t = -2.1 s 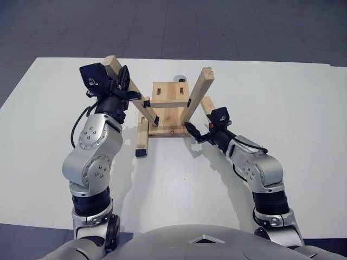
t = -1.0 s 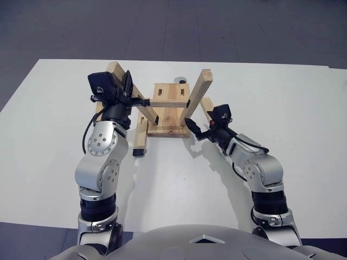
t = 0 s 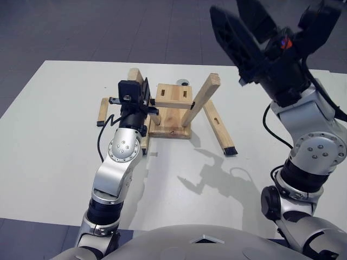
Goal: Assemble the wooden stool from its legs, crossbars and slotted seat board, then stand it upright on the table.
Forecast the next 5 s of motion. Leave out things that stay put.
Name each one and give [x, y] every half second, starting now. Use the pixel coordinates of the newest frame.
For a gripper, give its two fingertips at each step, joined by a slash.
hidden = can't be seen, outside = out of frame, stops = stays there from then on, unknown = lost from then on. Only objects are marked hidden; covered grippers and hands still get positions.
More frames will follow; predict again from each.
slotted wooden seat board: [172, 110] [176, 107] [183, 108] [184, 107] [184, 107] [185, 108] [178, 111] [162, 113] [155, 112] [154, 107] [154, 106]
wooden stool leg: [145, 97] [155, 87] [151, 89] [157, 93] [158, 94] [164, 99] [175, 102] [185, 95] [185, 92] [177, 93] [174, 93]
wooden stool leg: [201, 100] [209, 102] [207, 97] [215, 94] [217, 94] [220, 90] [211, 80] [183, 67] [176, 62] [181, 62] [183, 62]
short wooden crossbar: [172, 104] [180, 100] [181, 100] [185, 100] [186, 100] [191, 101] [192, 96] [182, 85] [178, 80] stops
wooden stool leg: [144, 126] [143, 126] [146, 125] [143, 126] [143, 126] [142, 127] [136, 130] [124, 138] [114, 141] [106, 141] [102, 141]
wooden stool leg: [220, 126] [220, 126] [223, 127] [221, 126] [221, 126] [224, 124] [232, 122] [238, 122] stops
short wooden crossbar: [102, 112] [100, 112] [104, 109] [99, 110] [99, 110] [97, 111] [95, 112] hidden hidden [87, 110] [87, 110]
left gripper: [131, 80]/[146, 77] [145, 67]/[160, 67] [136, 88]/[163, 89] [153, 127]/[182, 135] [116, 96]/[145, 97] [89, 76]/[119, 71] [115, 82]/[152, 92] [102, 75]/[133, 96] [102, 75]/[126, 100] [110, 80]/[127, 102] [112, 78]/[128, 101]
right gripper: [211, 6]/[239, 0] [231, 0]/[264, 0] [247, 0]/[282, 0] [251, 0]/[287, 0] [271, 0]/[305, 3] [266, 34]/[299, 37] [226, 86]/[264, 82] [218, 88]/[256, 81] [213, 87]/[250, 79] [210, 86]/[247, 78] [208, 85]/[245, 77]

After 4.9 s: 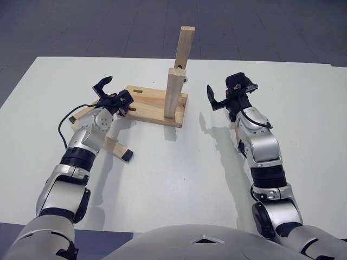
slotted wooden seat board: [154, 106] [154, 106] [155, 105] [158, 104] [160, 103] [162, 103] [161, 103] [159, 104] [154, 107] [155, 108] [157, 109]
wooden stool leg: [174, 93] [174, 93] [175, 93] [176, 93] [177, 92] [178, 92] [177, 92] [167, 93] [130, 96] [119, 97] [121, 96]
wooden stool leg: [183, 62] [183, 62] [184, 62] [188, 62] [192, 62] [193, 62] [193, 62] [191, 66] [178, 85] [177, 94] [179, 95]
short wooden crossbar: [179, 79] [179, 79] [180, 79] [182, 79] [184, 79] [185, 79] [185, 79] [179, 81] [155, 96] [149, 102] [151, 102]
left gripper: [112, 76]/[129, 99] [112, 86]/[126, 110] [112, 90]/[125, 115] [113, 86]/[129, 109] [114, 82]/[132, 104] [115, 82]/[135, 104] [118, 85]/[136, 106] [110, 85]/[131, 102] [115, 82]/[133, 97] [110, 81]/[131, 92] [43, 84]/[81, 88]
right gripper: [208, 84]/[245, 76] [210, 88]/[247, 80] [213, 85]/[249, 75] [217, 70]/[252, 57] [221, 55]/[255, 38] [218, 35]/[252, 15] [213, 28]/[247, 4] [201, 36]/[229, 6] [176, 59]/[195, 23] [190, 57]/[215, 30] [230, 67]/[266, 60]

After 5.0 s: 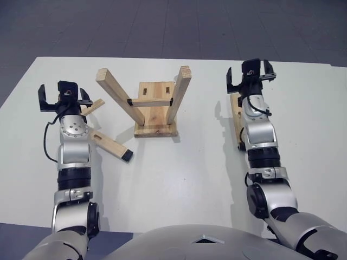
slotted wooden seat board: [157, 109] [166, 109] [171, 108] [174, 109] [178, 109] [184, 110] [195, 113] [193, 115] [192, 115] [186, 112] [187, 112]
wooden stool leg: [121, 96] [138, 95] [142, 95] [148, 97] [157, 102] [177, 107] [208, 110] [229, 110] [229, 108] [232, 82] [234, 82]
wooden stool leg: [179, 95] [196, 97] [198, 95] [205, 95] [212, 94] [223, 88] [239, 82] [240, 76] [237, 75] [203, 58] [204, 58]
short wooden crossbar: [151, 102] [166, 102] [170, 101] [176, 103] [183, 103] [198, 101] [223, 97] [232, 94] [230, 92] [215, 76] [216, 76]
left gripper: [43, 84]/[81, 88] [85, 70]/[125, 77] [74, 61]/[119, 62] outside outside [144, 30]/[186, 44] [165, 71]/[193, 97] [56, 23]/[107, 25] [41, 47]/[88, 43] [54, 47]/[99, 45] [41, 44]/[86, 36]
right gripper: [230, 67]/[266, 60] [202, 77]/[235, 69] [240, 76]/[279, 74] [240, 79]/[278, 75] [243, 80]/[281, 76] [258, 78]/[297, 75] [284, 71]/[325, 73] [277, 20]/[314, 23] [222, 127]/[236, 87] [216, 73]/[243, 40] [174, 121]/[194, 95]

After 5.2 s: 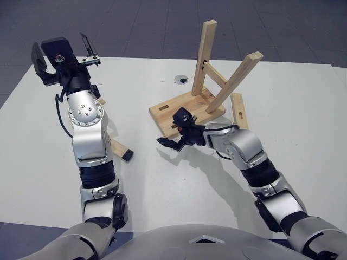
slotted wooden seat board: [187, 112] [185, 113] [187, 117] [188, 120] stops
wooden stool leg: [234, 82] [233, 81] [221, 73] [209, 65] [207, 64] stops
wooden stool leg: [204, 58] [200, 58] [182, 63] [164, 68] [160, 69] stops
short wooden crossbar: [216, 75] [213, 75] [200, 74] [186, 72] stops
wooden stool leg: [102, 141] [102, 141] [102, 141] [102, 141] [104, 140] [109, 137] stops
short wooden crossbar: [87, 110] [87, 110] [87, 110] [87, 110] [87, 110] [87, 110] [88, 111] [88, 113] [83, 116] stops
left gripper: [36, 43]/[81, 33] [45, 46]/[89, 38] [34, 68]/[78, 64] [23, 90]/[66, 90] [17, 120]/[57, 126] [50, 114]/[86, 122] [25, 108]/[62, 114] [37, 110]/[72, 120] [40, 122]/[74, 134] [56, 118]/[87, 126] [65, 118]/[90, 120]
right gripper: [157, 140]/[174, 116] [161, 148]/[173, 122] [175, 127]/[188, 97] [189, 107]/[204, 71] [194, 85]/[217, 59] [197, 79]/[221, 57] [197, 80]/[221, 60] [196, 82]/[219, 64] [199, 83]/[223, 66] [198, 86]/[221, 69] [193, 88]/[216, 70]

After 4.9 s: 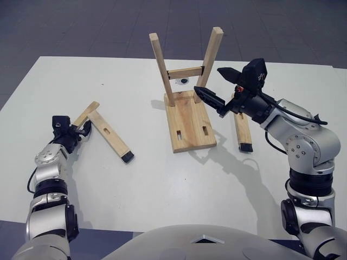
short wooden crossbar: [85, 116] [88, 115] [64, 113] [134, 4] [190, 27] [201, 32] [215, 41] [244, 64] [274, 86] [266, 100] [260, 102]
left gripper: [62, 118]/[89, 120] [79, 120]/[92, 120] [57, 123]/[69, 121] [121, 4]/[141, 16] [172, 33]/[184, 47] [181, 38]/[192, 54] [168, 40]/[184, 54] [132, 45]/[160, 56] [97, 50]/[136, 57] [100, 57]/[135, 55] [104, 56]/[140, 53]
right gripper: [194, 87]/[217, 69] [190, 89]/[213, 71] [197, 77]/[221, 65] [226, 0]/[256, 0] [210, 0]/[233, 0] [212, 0]/[228, 0] [226, 11]/[239, 11] [252, 40]/[263, 39] [277, 68]/[287, 68] [274, 84]/[282, 86] [267, 87]/[276, 89]

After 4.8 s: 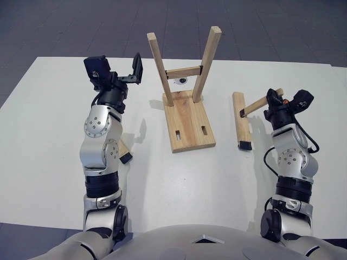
wooden stool leg: [242, 121] [242, 120] [244, 123] [246, 125] [249, 125] [250, 127] [250, 127] [250, 127] [250, 127] [250, 123] [250, 123]
left gripper: [104, 56]/[138, 53] [105, 56]/[142, 53] [102, 57]/[143, 54] [99, 59]/[143, 54] [95, 59]/[140, 53] [93, 56]/[139, 51] [88, 53]/[133, 48] [83, 49]/[128, 45] [81, 46]/[126, 42] [96, 49]/[138, 50] [94, 50]/[136, 50]
right gripper: [270, 89]/[278, 91] [263, 85]/[272, 87] [262, 88]/[272, 89] [261, 91]/[272, 91] [257, 100]/[271, 101] [246, 116]/[272, 117] [258, 77]/[293, 79] [268, 46]/[306, 49] [270, 37]/[308, 40] [266, 61]/[303, 64] [277, 14]/[314, 21]

